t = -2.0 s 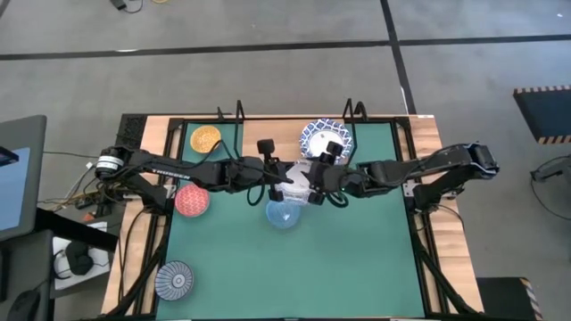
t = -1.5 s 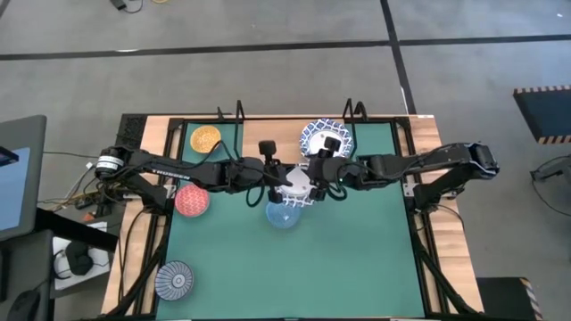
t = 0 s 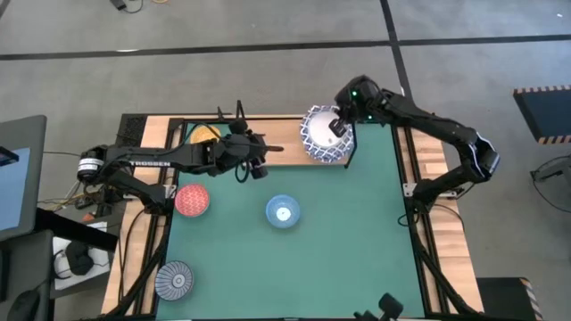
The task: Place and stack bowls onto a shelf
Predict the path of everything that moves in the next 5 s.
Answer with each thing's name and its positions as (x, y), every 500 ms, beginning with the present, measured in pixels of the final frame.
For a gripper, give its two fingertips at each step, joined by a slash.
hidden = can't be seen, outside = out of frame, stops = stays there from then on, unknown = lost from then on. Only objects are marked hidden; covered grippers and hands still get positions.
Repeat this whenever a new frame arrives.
blue-and-white patterned plate: (326, 132) (322, 134) (318, 140) (319, 142) (321, 141) stops
robot's left gripper: (265, 135)/(270, 145) (265, 135)/(270, 145) (265, 135)/(269, 145) (264, 135)/(269, 145) (262, 134)/(266, 144) (243, 138)/(247, 148) (218, 147)/(224, 156) (259, 177)/(261, 187) stops
robot's right gripper: (335, 112)/(335, 112) (332, 118)/(333, 117) (327, 119)/(332, 113) (316, 132)/(321, 123) (314, 147)/(317, 141) (315, 136)/(319, 130) (303, 144)/(306, 136) (296, 187)/(297, 178) (294, 195)/(297, 186) (291, 196)/(296, 188) (291, 201)/(297, 193)

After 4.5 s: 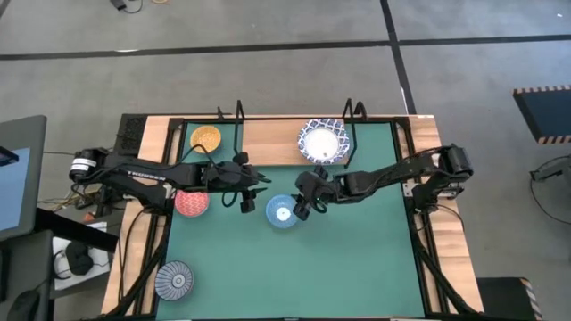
blue bowl: (283, 211) (284, 212) (285, 213) (281, 199) (278, 192) (286, 188) (301, 186) (316, 183) stops
robot's left gripper: (266, 177)/(267, 187) (264, 178)/(265, 188) (264, 179)/(265, 189) (268, 183)/(269, 193) (267, 173)/(269, 181) (269, 174)/(270, 174) (271, 168)/(273, 177) (269, 170)/(271, 179) stops
robot's right gripper: (291, 196)/(296, 188) (291, 201)/(297, 193) (293, 201)/(295, 198) (287, 183)/(288, 182) (281, 180)/(281, 178) (277, 180)/(278, 179) (275, 183)/(275, 182) (307, 186)/(310, 180) (337, 183)/(343, 179) (339, 180)/(344, 176) (332, 180)/(337, 177)

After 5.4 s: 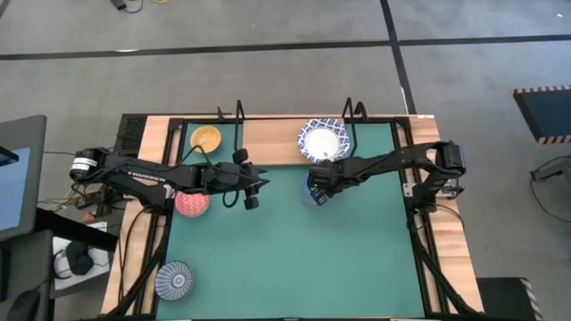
blue bowl: (319, 187) (305, 204) (290, 201) (285, 186) (285, 174) (284, 168) (281, 166) (275, 159) (269, 134) (266, 130) (267, 140)
robot's left gripper: (268, 171)/(270, 180) (268, 171)/(270, 180) (267, 169)/(269, 177) (267, 168)/(270, 176) (271, 166)/(274, 176) (270, 161)/(274, 172) (268, 151)/(273, 161) (269, 151)/(269, 152) (262, 121)/(262, 121) (271, 117)/(271, 118) (268, 129)/(268, 129)
robot's right gripper: (327, 189)/(332, 185) (313, 194)/(314, 193) (291, 185)/(292, 184) (288, 172)/(289, 171) (291, 162)/(291, 160) (293, 160)/(293, 159) (291, 159)/(292, 158) (283, 164)/(287, 160) (291, 158)/(301, 147) (299, 170)/(307, 158) (308, 174)/(316, 165)

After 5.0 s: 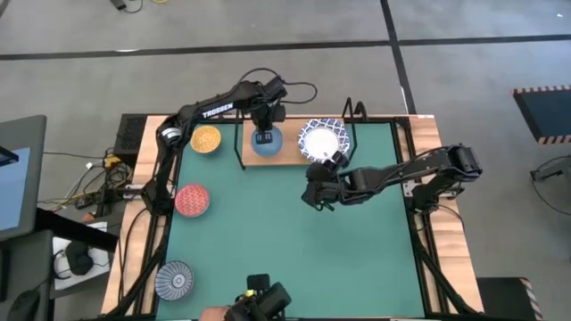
red patterned bowl: (192, 200) (192, 200) (192, 200) (192, 200) (192, 200) (192, 200) (192, 200) (191, 199) (202, 197) (233, 208) (269, 222)
robot's left gripper: (268, 129)/(268, 129) (270, 130)/(270, 134) (265, 115)/(266, 124) (242, 117)/(243, 126) (225, 168)/(225, 177) (205, 183)/(206, 192) (204, 198)/(205, 206) (204, 204)/(206, 211) (210, 210)/(210, 211) (231, 231)/(231, 231) (265, 237)/(264, 237)
robot's right gripper: (308, 174)/(316, 165) (307, 173)/(315, 164) (306, 173)/(314, 164) (301, 180)/(309, 171) (288, 183)/(294, 174) (248, 193)/(253, 185) (245, 197)/(249, 189) (245, 197)/(250, 188) (268, 176)/(274, 168) (311, 157)/(319, 150) (315, 190)/(322, 184)

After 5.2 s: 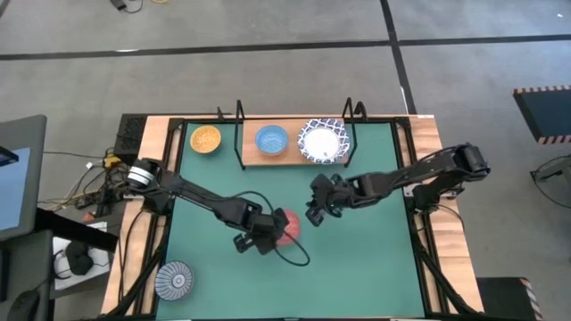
red patterned bowl: (283, 227) (284, 221) (286, 220) (289, 218) (290, 218) (291, 217) (276, 181) (271, 135) (274, 132) (273, 138) (272, 139)
robot's left gripper: (271, 237)/(270, 237) (273, 231)/(272, 232) (274, 230)/(273, 231) (274, 223)/(266, 230) (270, 202)/(267, 215) (266, 195)/(265, 208) (256, 177)/(257, 190) (234, 170)/(238, 182) (234, 164)/(239, 175) (234, 163)/(239, 174) (225, 167)/(229, 179)
robot's right gripper: (307, 203)/(313, 195) (297, 212)/(302, 205) (297, 217)/(301, 209) (299, 217)/(303, 209) (296, 210)/(297, 209) (296, 201)/(296, 200) (279, 167)/(279, 166) (279, 120)/(280, 119) (283, 118)/(283, 118) (280, 126)/(281, 124) (278, 127)/(284, 120)

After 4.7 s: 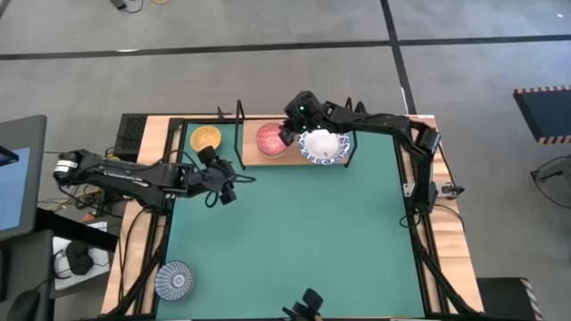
grey striped bowl: (174, 280) (174, 280) (174, 280) (174, 280) (174, 280) (174, 280) (175, 279) (182, 273) (211, 251) (241, 229) (262, 203)
robot's left gripper: (234, 163)/(239, 174) (213, 195)/(214, 208) (190, 249)/(184, 260) (189, 257)/(185, 264) (190, 263)/(188, 267) (190, 266)/(187, 269) (191, 263)/(187, 272) (196, 260)/(194, 265) (215, 248)/(215, 249) (247, 212)/(247, 213) (264, 184)/(265, 185)
robot's right gripper: (279, 128)/(283, 124) (273, 144)/(278, 136) (271, 168)/(277, 158) (273, 167)/(280, 157) (276, 163)/(283, 154) (276, 158)/(283, 148) (276, 156)/(282, 147) (278, 160)/(284, 150) (288, 172)/(294, 162) (286, 186)/(292, 177) (276, 198)/(280, 186)

